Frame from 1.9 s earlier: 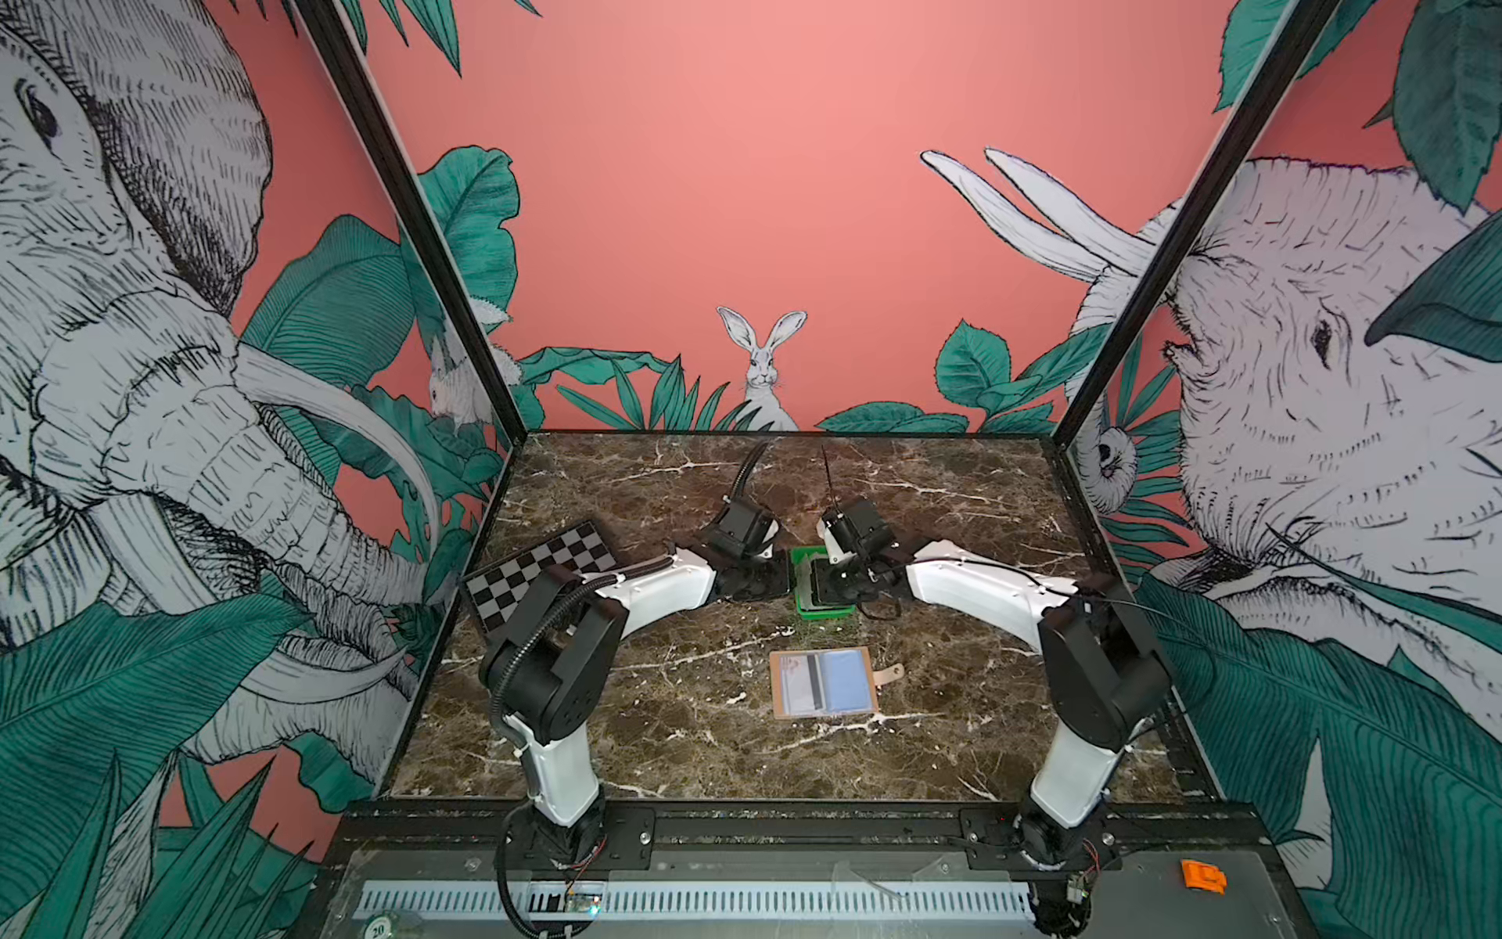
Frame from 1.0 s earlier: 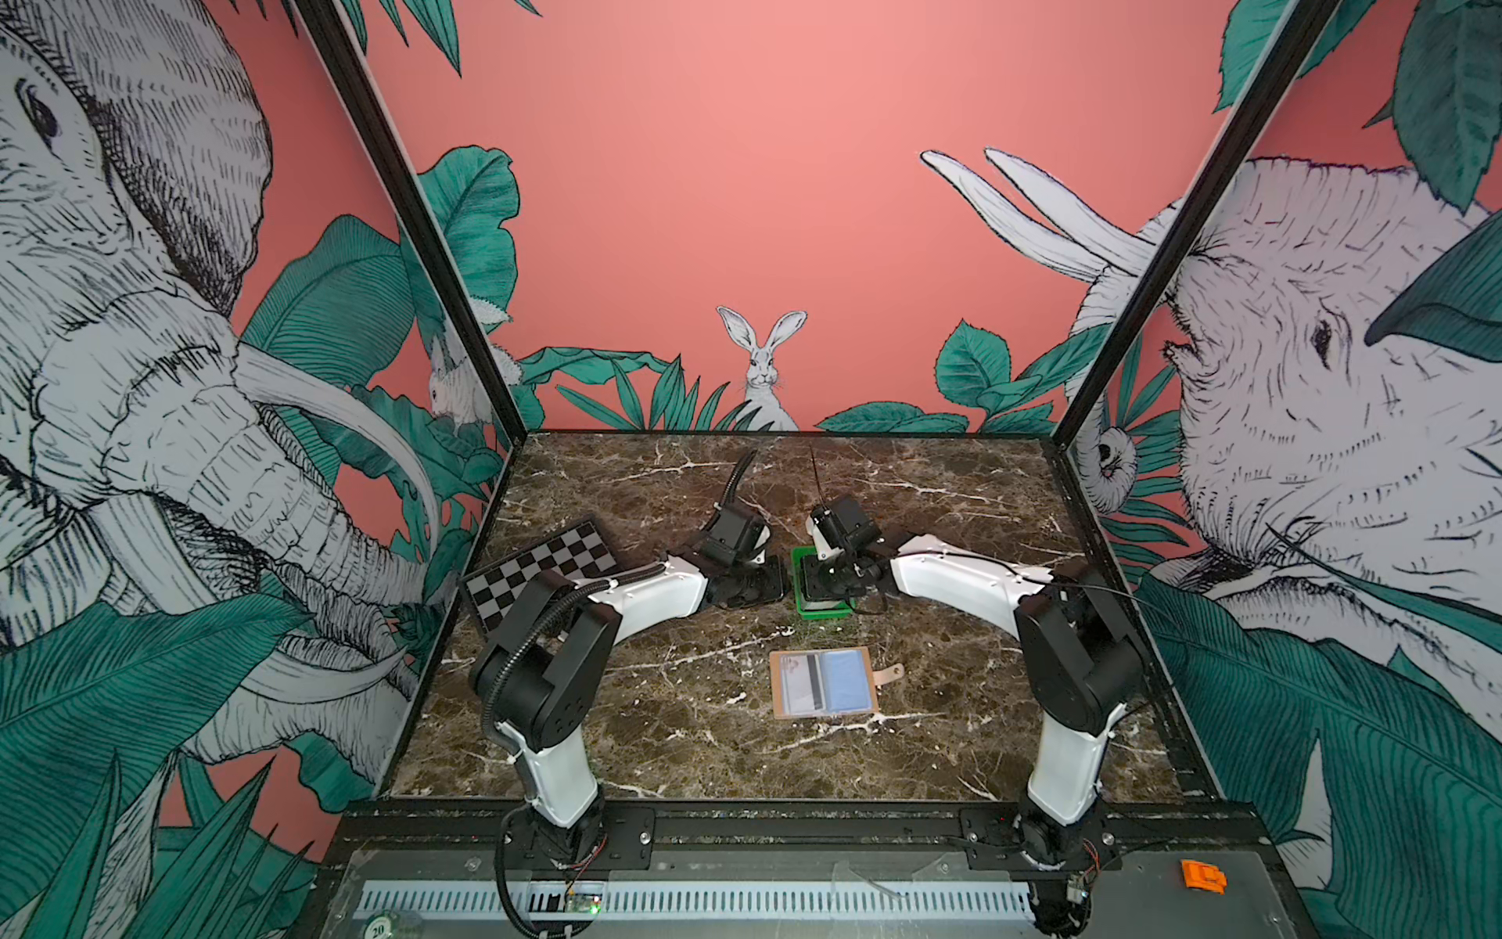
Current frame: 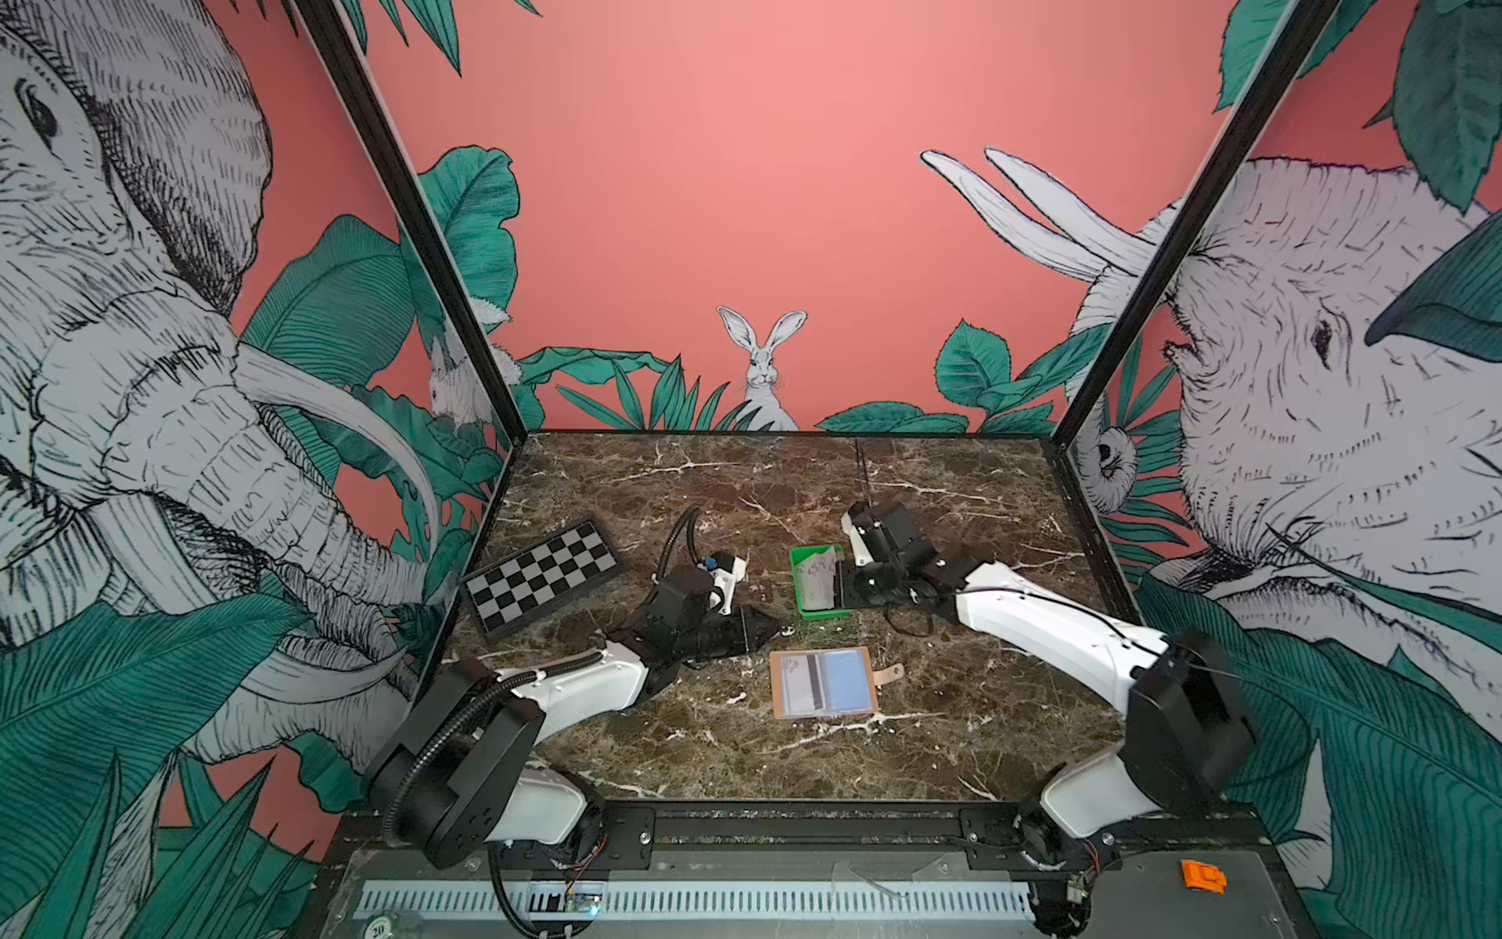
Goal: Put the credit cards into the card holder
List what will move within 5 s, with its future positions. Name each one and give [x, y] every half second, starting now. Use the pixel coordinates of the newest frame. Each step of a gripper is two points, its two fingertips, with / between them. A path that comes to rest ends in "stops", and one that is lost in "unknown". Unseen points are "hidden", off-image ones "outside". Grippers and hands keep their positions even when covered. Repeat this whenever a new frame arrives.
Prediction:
pale pink credit card: [838, 582] [875, 625] [882, 649] [873, 649] [863, 647] [853, 647] [850, 648] [845, 653] [829, 658] [814, 662] [812, 661]
robot's left gripper: [773, 627]/[780, 625] [805, 647]/[811, 647] [817, 653]/[823, 653] [825, 657]/[830, 658] [830, 655]/[834, 657] [839, 656]/[841, 657] [841, 656]/[841, 656] [833, 661]/[833, 661] [815, 665]/[815, 665] stops
robot's right gripper: [833, 588]/[834, 588] [881, 639]/[881, 639] [893, 666]/[893, 666] [879, 666]/[880, 666] [871, 665]/[871, 665] [862, 666]/[862, 666] [862, 667]/[863, 667] [872, 677]/[877, 678] [885, 679]/[892, 680] [884, 680]/[889, 681] [874, 673]/[879, 674]

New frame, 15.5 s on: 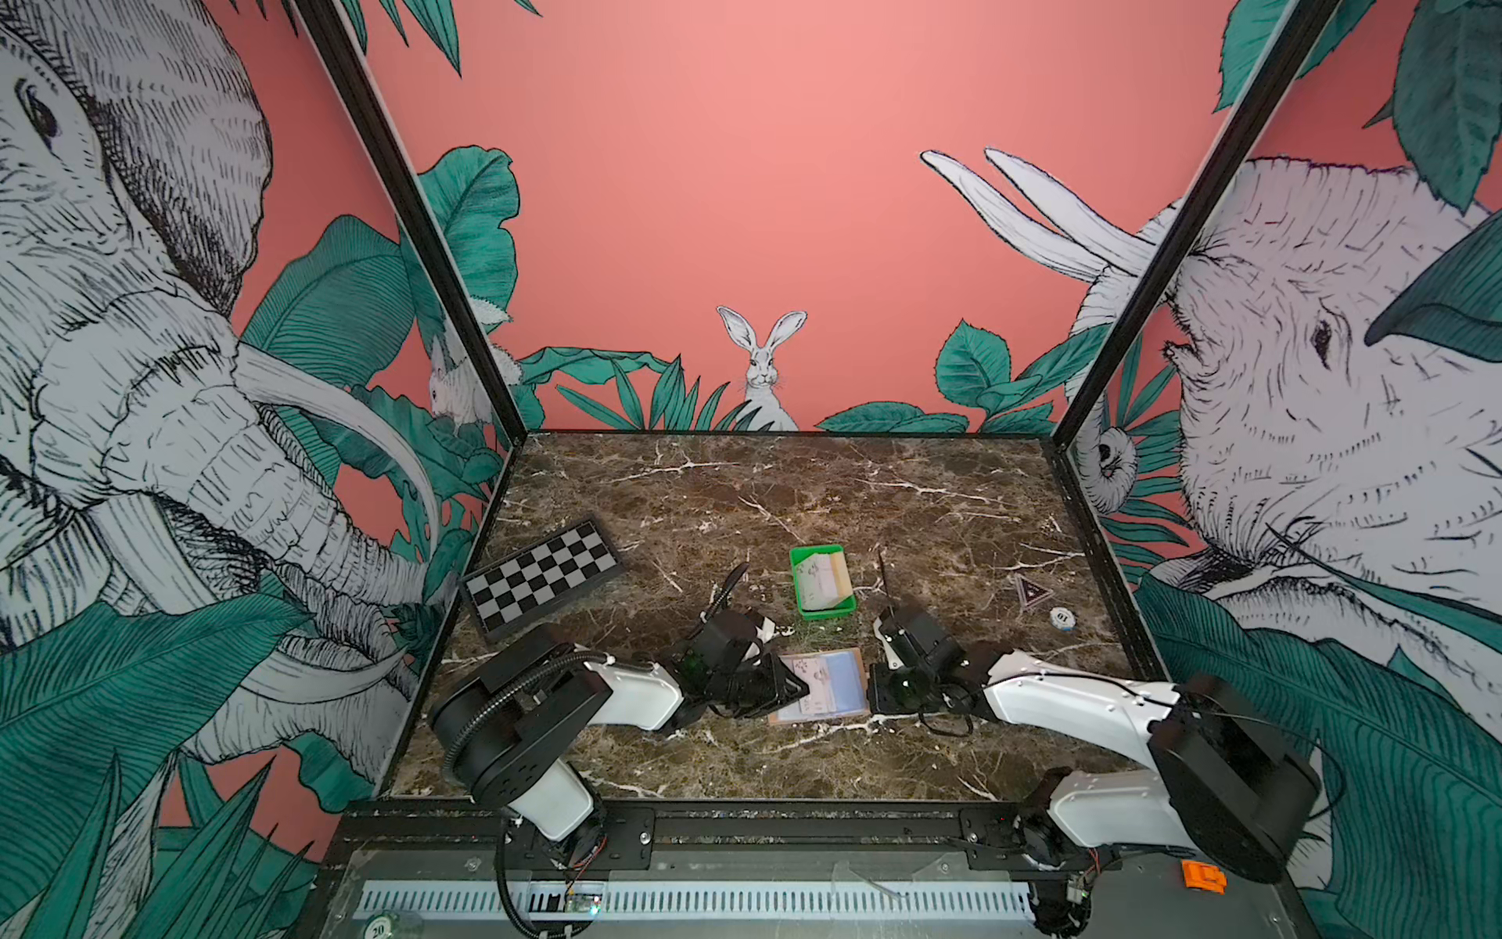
robot's left gripper: [800, 695]/[807, 691] [798, 695]/[802, 694] [805, 695]/[807, 695] [813, 694]/[814, 693] [817, 693]/[819, 693] [821, 692]/[823, 691] [823, 690]/[827, 688] [806, 689]/[816, 686] [769, 691]/[783, 687] [751, 706]/[771, 701] [760, 707]/[780, 701]

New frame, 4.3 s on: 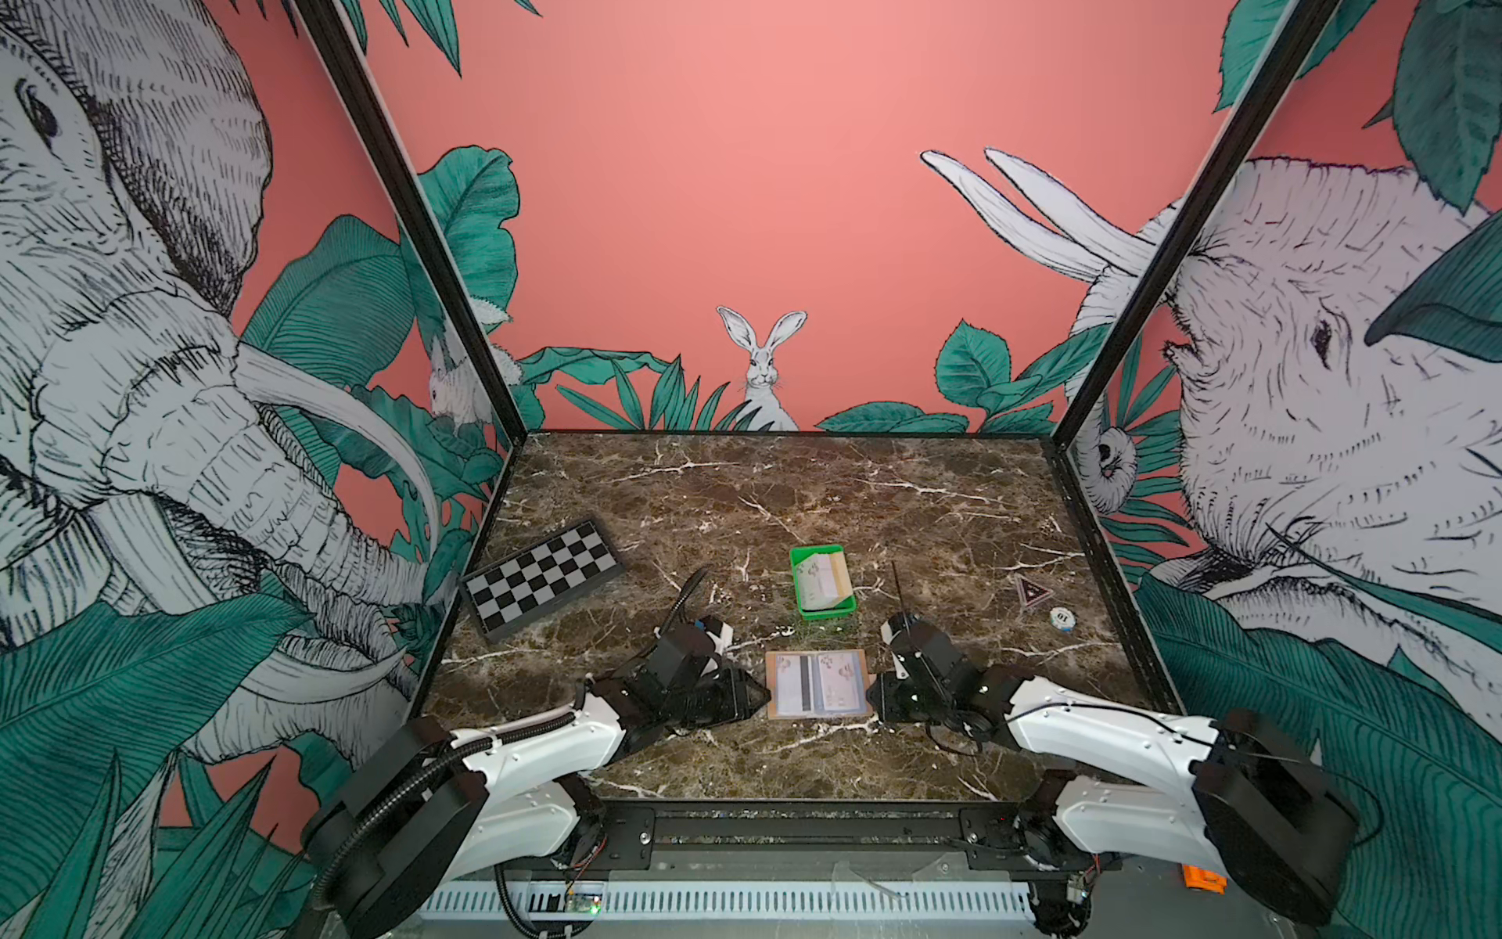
tan leather card holder: [817, 683] [816, 683] [814, 683] [824, 678] [835, 673] [845, 671] stops
robot's left gripper: [751, 703]/[770, 697] [755, 708]/[775, 702] [768, 705]/[788, 698] [797, 691]/[815, 688] [825, 697]/[847, 696] [833, 697]/[854, 696] [845, 688]/[865, 686] [853, 669]/[872, 669] [840, 665]/[854, 664] stops
robot's right gripper: [867, 696]/[877, 696] [859, 696]/[869, 696] [857, 695]/[866, 695] [855, 691]/[864, 691] [865, 696]/[876, 696] [884, 689]/[896, 688] [889, 672]/[901, 671] [892, 670]/[903, 669] [876, 660]/[889, 660] [872, 674]/[885, 674] [863, 689]/[875, 690]

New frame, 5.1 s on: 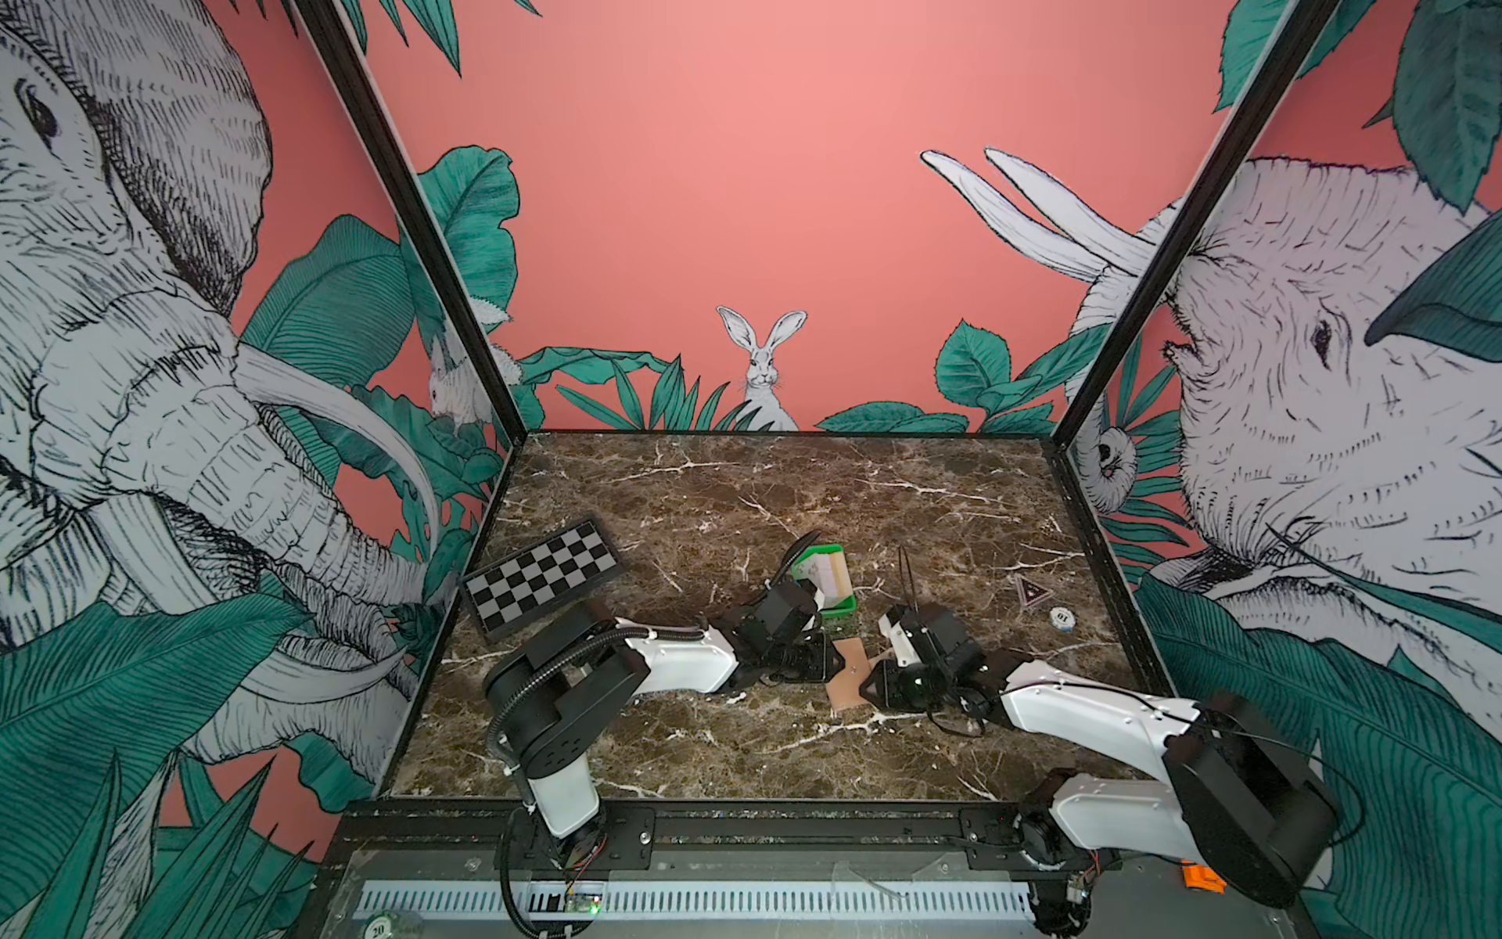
robot's right gripper: [860, 693]/[872, 694] [871, 677]/[884, 679] [887, 655]/[900, 656] [893, 660]/[898, 661] [891, 657]/[895, 658] [888, 654]/[892, 655] [886, 654]/[892, 655] [887, 655]/[888, 655] [871, 655]/[872, 655] [858, 665]/[858, 665] [852, 666]/[853, 666]

